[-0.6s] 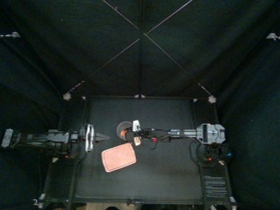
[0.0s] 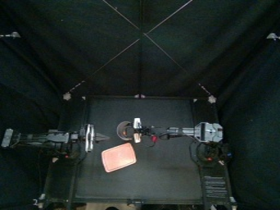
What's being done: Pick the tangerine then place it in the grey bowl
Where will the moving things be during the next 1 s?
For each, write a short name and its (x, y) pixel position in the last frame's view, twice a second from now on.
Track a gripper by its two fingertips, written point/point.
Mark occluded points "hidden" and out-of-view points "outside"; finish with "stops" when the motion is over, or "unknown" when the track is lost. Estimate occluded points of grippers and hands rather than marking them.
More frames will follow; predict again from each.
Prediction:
right gripper: (124, 128)/(124, 136) (127, 128)/(127, 137) (141, 131)/(141, 141)

